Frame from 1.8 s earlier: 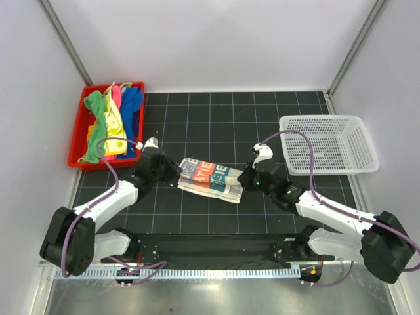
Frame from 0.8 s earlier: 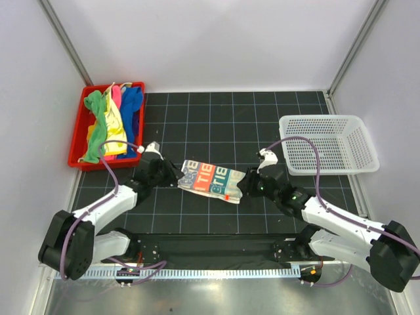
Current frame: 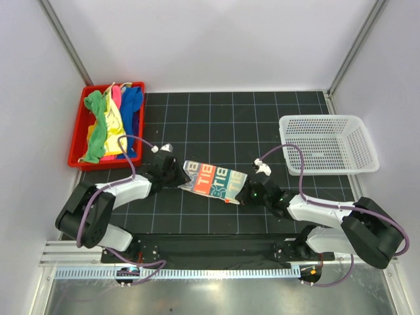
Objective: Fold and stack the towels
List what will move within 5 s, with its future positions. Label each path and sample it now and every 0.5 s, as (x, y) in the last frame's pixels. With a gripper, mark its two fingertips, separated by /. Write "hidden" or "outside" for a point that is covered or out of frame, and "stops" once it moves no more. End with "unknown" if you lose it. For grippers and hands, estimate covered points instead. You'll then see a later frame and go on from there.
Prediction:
striped towel with lettering: (213, 181) (213, 181) (214, 182) (215, 182) (216, 181) (216, 181) (240, 167) (269, 149) (283, 143) (292, 142) (304, 145)
robot's left gripper: (186, 180)/(189, 179) (194, 168)/(199, 167) (213, 184)/(218, 184) (216, 187)/(220, 187) (217, 187)/(221, 187) (214, 171)/(219, 170) (184, 168)/(190, 169) (167, 182)/(173, 184) (160, 183)/(167, 186) stops
robot's right gripper: (236, 197)/(238, 198) (240, 194)/(243, 195) (242, 188)/(250, 190) (240, 189)/(253, 191) (240, 185)/(247, 187) (242, 184)/(243, 184) (260, 157)/(262, 157) (289, 134)/(291, 134) (313, 135)/(315, 135) (319, 141)/(321, 141) (325, 146)/(327, 146)

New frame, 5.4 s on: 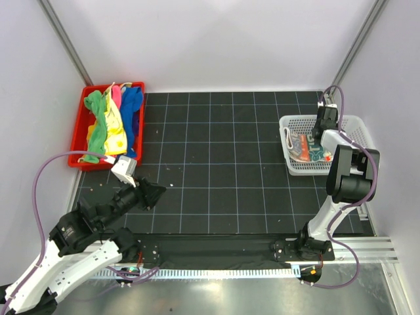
robot's left gripper: (159, 184)/(166, 187) (159, 184)/(166, 186) (159, 184)/(166, 186) (155, 182)/(165, 185) (150, 170)/(165, 170) (113, 130)/(121, 123) (107, 127)/(112, 122) (99, 127)/(105, 122) (96, 128)/(104, 121) (99, 132)/(104, 128) (100, 128)/(100, 128)
robot's right gripper: (332, 144)/(334, 144) (342, 147)/(344, 147) (339, 147)/(355, 147) (341, 113)/(363, 123) (256, 134)/(278, 136) (243, 143)/(265, 143) (236, 147)/(256, 147) (234, 148)/(254, 148) stops

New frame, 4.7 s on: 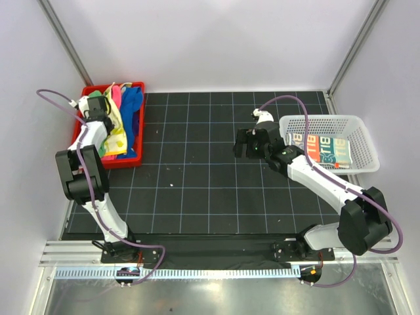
green towel: (96, 126) (97, 125) (108, 122) (130, 121) (179, 152) (207, 183) (213, 192) (214, 193) (217, 193) (223, 190) (223, 190)
robot's left gripper: (100, 134)/(104, 130) (99, 127)/(99, 127) (93, 102)/(93, 102) (138, 97)/(138, 97) (206, 136)/(206, 136) (235, 202)/(236, 203) (183, 173)/(194, 170) (168, 169)/(179, 162) (169, 171)/(180, 164) (189, 158)/(199, 153) (198, 147)/(210, 144)
robot's right gripper: (234, 149)/(253, 149) (234, 149)/(253, 149) (233, 149)/(252, 148) (234, 148)/(254, 148) (243, 146)/(263, 146) (245, 148)/(265, 149) (211, 150)/(226, 148) (187, 153)/(200, 149) (193, 148)/(194, 148) (231, 146)/(232, 146) (233, 147)/(235, 147)

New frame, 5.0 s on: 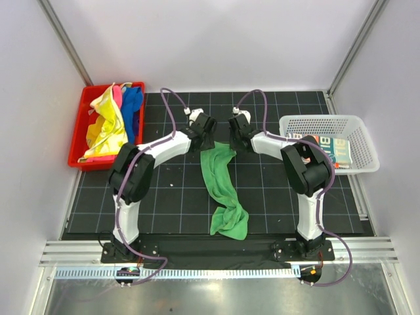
green towel: (223, 190) (223, 190) (223, 190) (222, 190) (222, 189) (223, 175) (227, 162) (229, 153) (225, 149) (221, 151) (218, 156)
robot's left gripper: (198, 148)/(210, 145) (198, 146)/(207, 145) (195, 146)/(199, 146) (195, 147)/(199, 147) (196, 147)/(196, 147) (191, 136)/(191, 136) (187, 126)/(187, 126) (180, 116)/(180, 116) (164, 110)/(164, 110) (155, 110)/(155, 110) (179, 79)/(179, 79)
robot's right gripper: (234, 147)/(235, 147) (233, 146)/(234, 146) (233, 146)/(234, 146) (233, 146)/(234, 146) (233, 146)/(234, 146) (238, 138)/(239, 138) (254, 112)/(255, 112) (277, 107)/(278, 106) (289, 104)/(290, 103) (299, 106)/(300, 105) (255, 83)/(256, 82)

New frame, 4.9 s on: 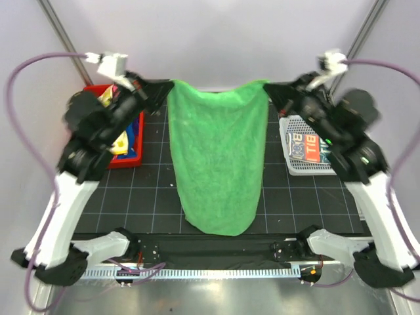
green towel: (219, 157) (212, 147) (210, 142) (210, 140) (211, 132) (212, 138) (212, 144) (211, 147) stops
robot's left gripper: (174, 81)/(174, 81) (181, 90)/(181, 90) (180, 78)/(180, 78) (179, 76)/(179, 76) (181, 71)/(181, 71) (182, 85)/(182, 84) (183, 95)/(184, 95) (197, 96)/(203, 95) (205, 107)/(214, 109) (206, 99)/(219, 103) (208, 103)/(221, 109)
robot's right gripper: (263, 84)/(264, 83) (238, 99)/(239, 99) (236, 80)/(237, 80) (237, 83)/(238, 83) (240, 70)/(240, 70) (242, 91)/(242, 91) (242, 98)/(243, 98) (235, 140)/(236, 140) (236, 143)/(236, 143) (235, 143)/(236, 143) (231, 145)/(232, 145)

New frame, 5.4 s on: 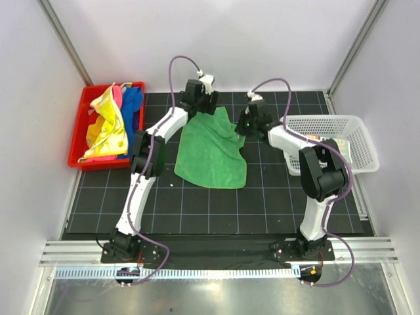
green towel: (211, 149) (210, 153) (210, 157) (211, 159) (211, 159) (211, 159) (211, 159) (212, 151) (213, 134) (214, 128) (214, 128)
robot's left gripper: (203, 103)/(216, 107) (204, 97)/(217, 100) (217, 111)/(228, 117) (219, 125)/(230, 132) (220, 125)/(231, 132) (225, 126)/(233, 132) (229, 128)/(229, 129) (216, 105)/(216, 105) (196, 68)/(196, 68) (193, 66)/(193, 66) (193, 73)/(193, 73)
robot's right gripper: (236, 130)/(237, 130) (240, 138)/(241, 138) (240, 164)/(241, 164) (242, 169)/(243, 169) (242, 169)/(243, 169) (241, 170)/(242, 170) (241, 170)/(242, 170) (241, 131)/(242, 132) (246, 87)/(247, 87) (248, 70)/(249, 70) (247, 80)/(248, 80)

